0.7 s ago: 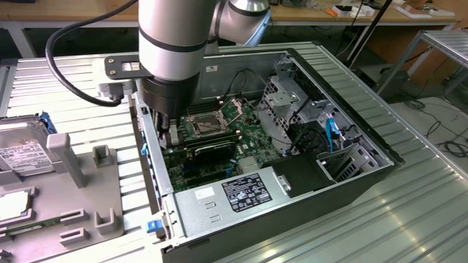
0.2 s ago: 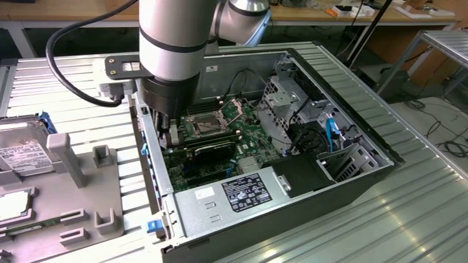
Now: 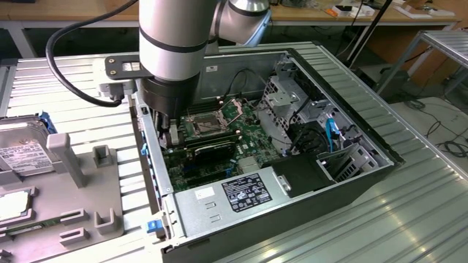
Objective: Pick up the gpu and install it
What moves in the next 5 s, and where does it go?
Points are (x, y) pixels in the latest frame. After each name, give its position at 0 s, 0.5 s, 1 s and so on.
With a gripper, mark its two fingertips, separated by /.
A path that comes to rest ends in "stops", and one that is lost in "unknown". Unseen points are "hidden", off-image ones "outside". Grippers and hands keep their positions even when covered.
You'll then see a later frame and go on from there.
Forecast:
gripper: (162, 144)/(162, 144) (162, 145)/(162, 146) (162, 146)/(162, 146) (161, 143)/(161, 143) (167, 141)/(167, 141) (176, 139)/(176, 139) (187, 137)/(187, 138) (193, 137)/(193, 137) (199, 138)/(199, 138) (206, 139)/(206, 140) (209, 141)/(209, 141)

